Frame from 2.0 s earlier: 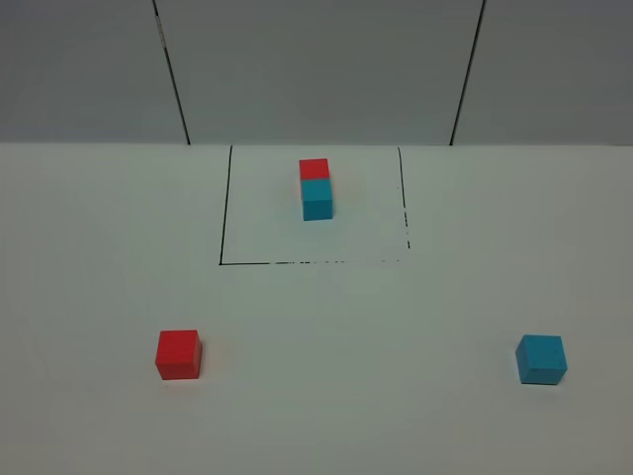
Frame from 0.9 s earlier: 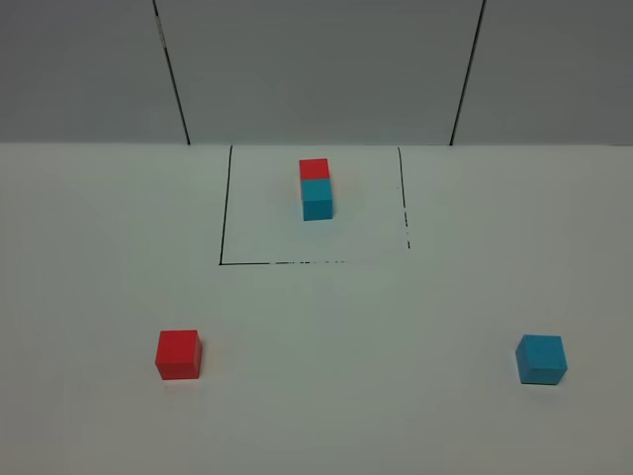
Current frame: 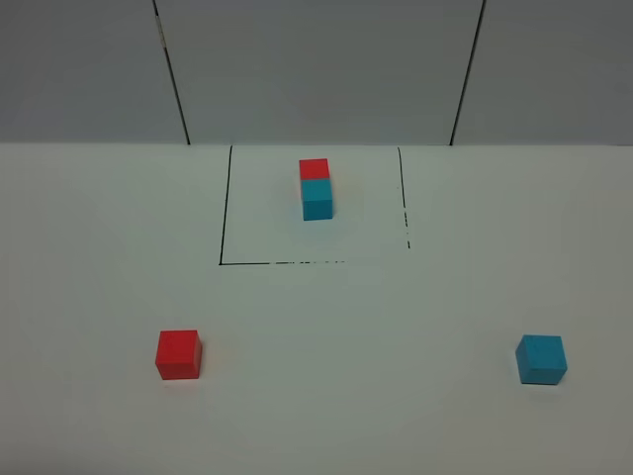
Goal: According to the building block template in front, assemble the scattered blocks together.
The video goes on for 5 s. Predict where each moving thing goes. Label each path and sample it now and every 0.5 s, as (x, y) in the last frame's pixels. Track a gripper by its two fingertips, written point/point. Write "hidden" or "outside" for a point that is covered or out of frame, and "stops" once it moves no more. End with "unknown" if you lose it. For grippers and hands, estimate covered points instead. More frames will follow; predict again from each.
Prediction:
left gripper: outside (0, 342)/(10, 334) (44, 346)/(133, 344) (87, 353)/(171, 351) (118, 362)/(198, 360) (131, 373)/(207, 372) (137, 380)/(212, 378) (141, 379)/(215, 377) (141, 380)/(215, 378) (143, 382)/(203, 382) (150, 384)/(193, 384)

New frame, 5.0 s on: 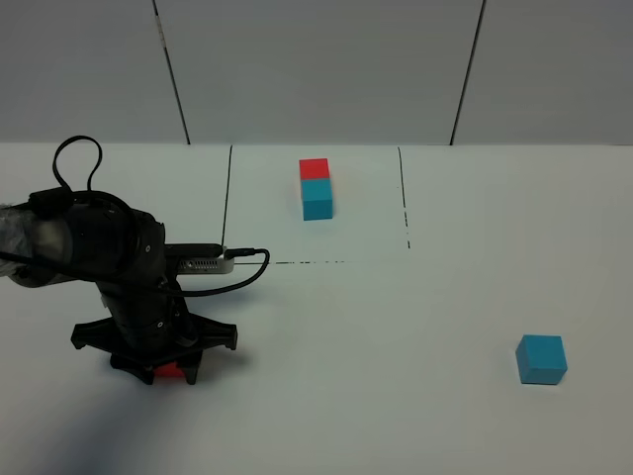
red cube: (170, 354) (156, 364) (153, 313) (176, 304) (212, 282) (269, 292) (300, 307) (301, 311) stops
left gripper: (150, 384)/(192, 384) (133, 391)/(175, 397) (155, 311)/(133, 345) (168, 294)/(162, 336) (204, 273)/(198, 313) (263, 280)/(257, 318) (294, 293)/(289, 331) (295, 296)/(290, 335) (296, 297)/(291, 338) (295, 285)/(284, 358) (284, 267)/(274, 355)

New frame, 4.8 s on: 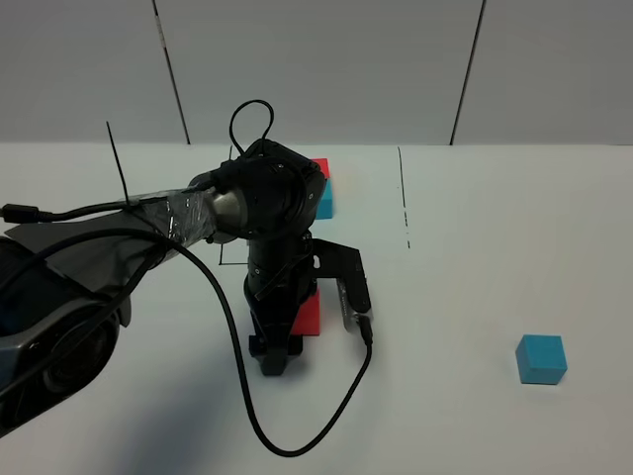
left gripper: (292, 274)/(274, 373) (269, 251)/(274, 316) (64, 248)/(132, 274) outside outside outside outside outside outside outside outside

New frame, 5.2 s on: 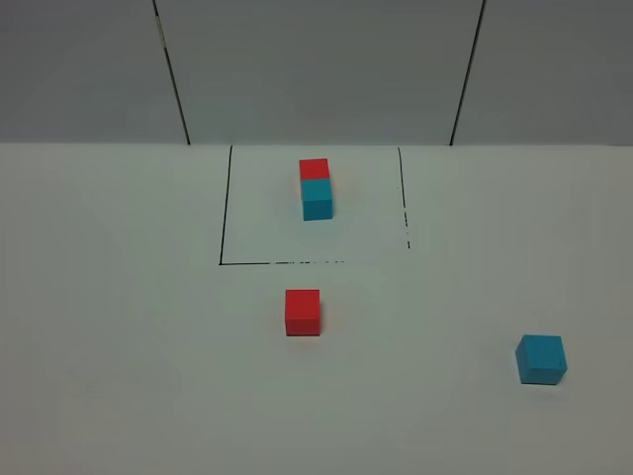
blue cube: (541, 359) (541, 359) (541, 359) (541, 359) (541, 359) (541, 359) (541, 359) (541, 359) (543, 359) (514, 343) (440, 311)
right gripper: outside outside outside outside (596, 391)/(631, 396) (516, 358)/(620, 362) (496, 372)/(595, 373) (492, 383)/(581, 383) (508, 386)/(576, 383) (501, 370)/(533, 352) (445, 339)/(446, 299)

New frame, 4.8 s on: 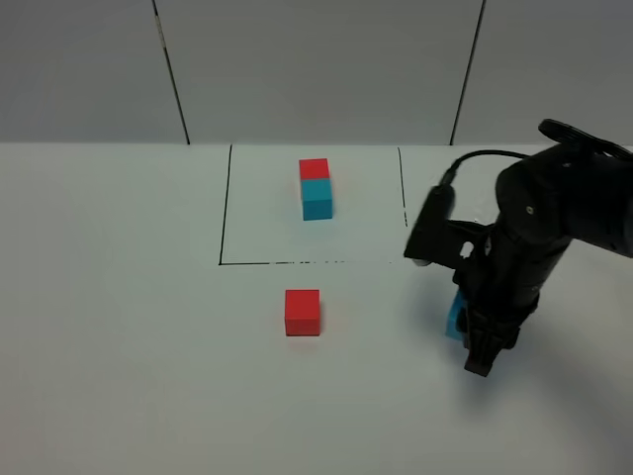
blue cube: (467, 318) (396, 308) (367, 320) (353, 316) (344, 312) (340, 312) stops
right gripper: (472, 347)/(474, 306) (403, 333)/(401, 296) (377, 344)/(373, 306) (363, 340)/(359, 302) (355, 337)/(351, 299) (351, 338)/(347, 299) (350, 337)/(346, 297) (368, 304)/(370, 259) (387, 272)/(393, 222) (377, 256)/(388, 201) (321, 308)/(326, 241)

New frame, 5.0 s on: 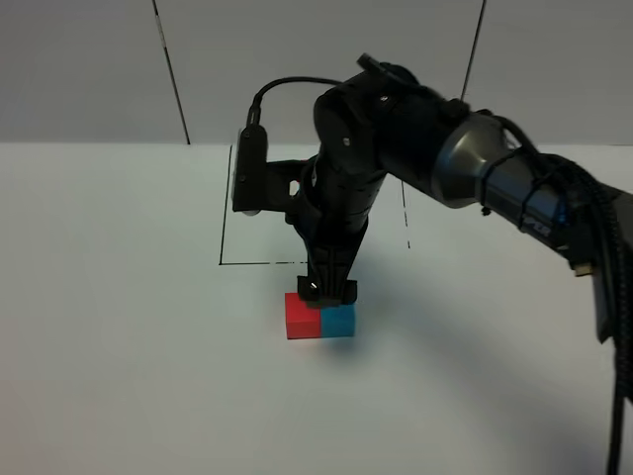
red cube: (303, 315) (303, 315) (303, 315) (303, 312) (307, 303) hidden (314, 303) stops
blue cube: (337, 314) (337, 314) (337, 314) (334, 320) (329, 323) (324, 308) (316, 325) (315, 332) stops
right gripper: (321, 306)/(326, 239) (320, 328)/(322, 260) (319, 350)/(318, 281) (309, 344)/(320, 293) (298, 329)/(328, 299) (299, 307)/(341, 300) (294, 323)/(337, 321) (294, 330)/(335, 329) (278, 333)/(363, 327) (267, 295)/(358, 290) (440, 201)/(539, 216)

